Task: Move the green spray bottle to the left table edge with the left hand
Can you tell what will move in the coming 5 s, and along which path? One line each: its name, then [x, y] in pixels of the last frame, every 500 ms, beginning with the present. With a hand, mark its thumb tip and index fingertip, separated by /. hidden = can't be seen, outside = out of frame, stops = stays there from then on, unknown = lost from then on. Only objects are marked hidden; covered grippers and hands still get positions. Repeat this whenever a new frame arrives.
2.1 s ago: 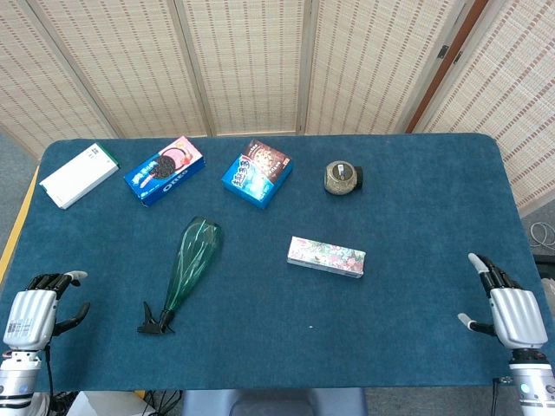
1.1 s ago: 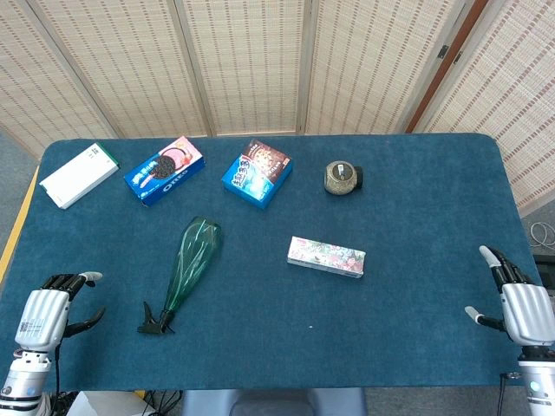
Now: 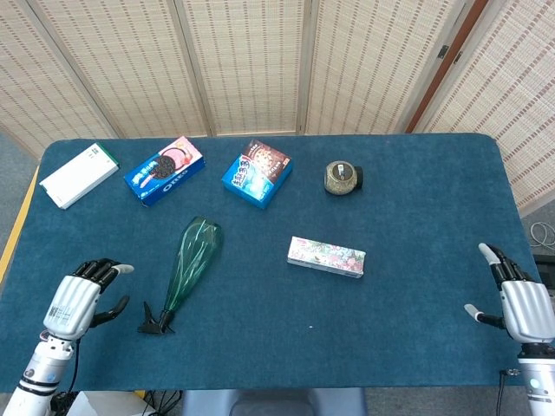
green spray bottle: [186, 270] [186, 270] [186, 270] [186, 270] [186, 270] [186, 270] [186, 270] [186, 270] [186, 270] [172, 270] [160, 269]
left robot hand: [128, 296]/[133, 269] [140, 287]/[169, 262] [162, 285]/[194, 255] [181, 279]/[213, 251] [197, 275]/[227, 247] [206, 274]/[237, 247] [209, 274]/[238, 250] [204, 270]/[229, 247] [197, 263]/[218, 240] [183, 260]/[204, 236] [170, 258]/[187, 233]
right robot hand: [465, 305]/[480, 244] [468, 303]/[483, 243] [471, 303]/[486, 242] [474, 305]/[490, 243] [474, 306]/[491, 245] [474, 308]/[491, 248] [473, 311]/[491, 250] [472, 312]/[489, 252] [472, 313]/[488, 253] [470, 312]/[486, 252] [468, 312]/[484, 252]

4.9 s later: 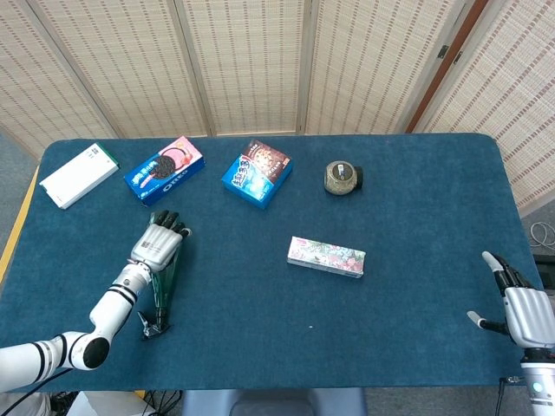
green spray bottle: [162, 269] [149, 270] [145, 273] [145, 274] [145, 274] [145, 274] [145, 274] [146, 273] [152, 272] [160, 270] [160, 270]
left robot hand: [172, 258]/[190, 233] [157, 257]/[171, 231] [149, 259]/[162, 233] [154, 265]/[173, 231] [143, 282]/[167, 233] [128, 288]/[157, 243] [121, 288]/[151, 249] [132, 288]/[163, 252] [148, 287]/[178, 253] [162, 289]/[191, 256] [170, 294]/[200, 262]
right robot hand: [468, 312]/[484, 252] [467, 312]/[482, 252] [465, 311]/[480, 251] [470, 308]/[486, 248] [475, 304]/[495, 242] [474, 303]/[493, 241] [472, 305]/[490, 242] [470, 305]/[488, 244] [469, 307]/[487, 246] stops

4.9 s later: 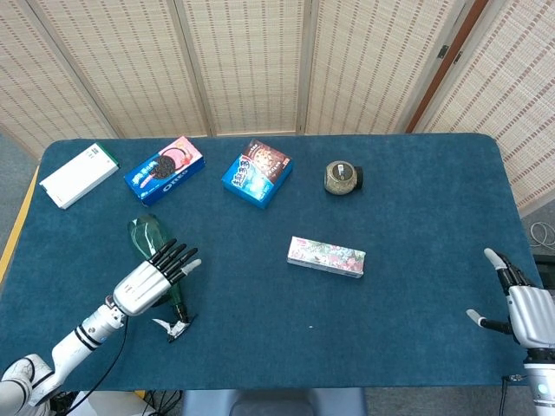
green spray bottle: [160, 270] [160, 270] [161, 270] [169, 264] [174, 258] stops
left robot hand: [171, 294]/[200, 262] [167, 293]/[197, 261] [169, 293]/[200, 261] [182, 287]/[213, 258] [194, 279]/[225, 249] [198, 271]/[230, 241] [178, 273]/[210, 239] [161, 274]/[194, 237] [151, 268]/[183, 232] [147, 263]/[178, 227] [147, 260]/[177, 225]

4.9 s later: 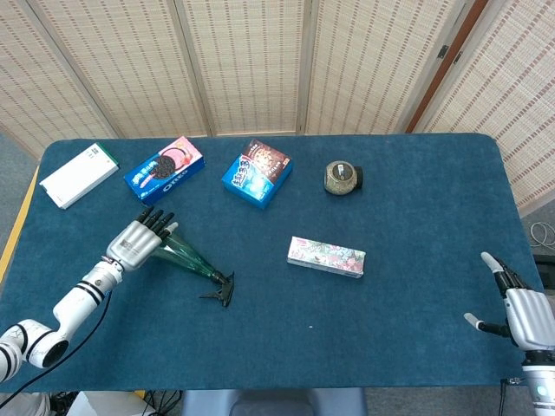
green spray bottle: [177, 255] [177, 255] [175, 254] [169, 256] [160, 262] [147, 275] stops
left robot hand: [147, 260]/[178, 224] [146, 261]/[176, 227] [142, 263]/[171, 228] [136, 266]/[163, 231] [129, 269]/[153, 239] [122, 273]/[140, 245] [121, 274]/[144, 237] [130, 281]/[154, 235] [149, 293]/[171, 245] [156, 296]/[174, 253] [154, 294]/[169, 258]
right robot hand: [465, 315]/[482, 253] [464, 316]/[481, 255] [463, 316]/[481, 256] [462, 316]/[479, 255] [461, 316]/[478, 255] [460, 316]/[476, 255] [462, 314]/[479, 253] [468, 310]/[486, 249] [475, 308]/[496, 247] [479, 310]/[500, 247] [477, 312]/[498, 250]

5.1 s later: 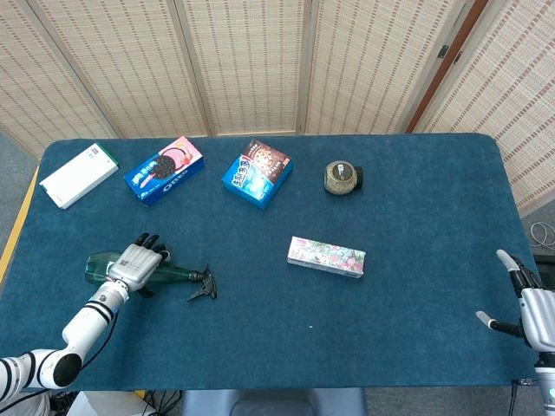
green spray bottle: [146, 273] [139, 280] [135, 281] [134, 280] [143, 276] [156, 263] [139, 254] [130, 256] [124, 262] [120, 264] [119, 268]
left robot hand: [154, 294]/[168, 259] [150, 295]/[162, 264] [147, 295]/[159, 265] [147, 295]/[159, 263] [156, 289]/[162, 258] [165, 276]/[165, 245] [149, 264]/[139, 233] [139, 266]/[120, 236] [131, 271]/[107, 243] [126, 273]/[99, 247] [126, 275]/[99, 251]

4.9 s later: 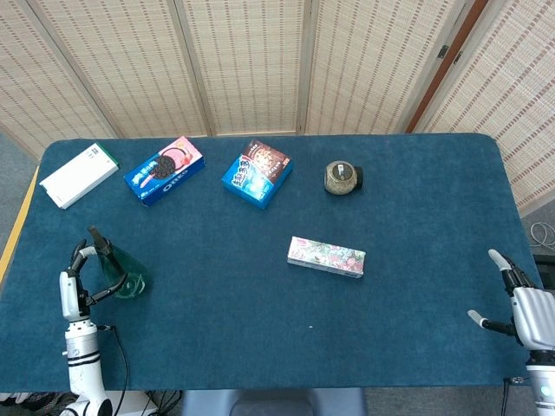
green spray bottle: [120, 268] [118, 269] [116, 271] [114, 274] [113, 277] [110, 279] stops
left robot hand: [127, 275]/[100, 250] [124, 276]/[96, 253] [122, 278]/[93, 254] [120, 281]/[91, 257] [121, 284]/[93, 259] [122, 287]/[97, 257] [121, 290]/[98, 256] [115, 291]/[86, 257] [108, 293]/[75, 260] [96, 292]/[66, 263] [87, 295]/[62, 266]

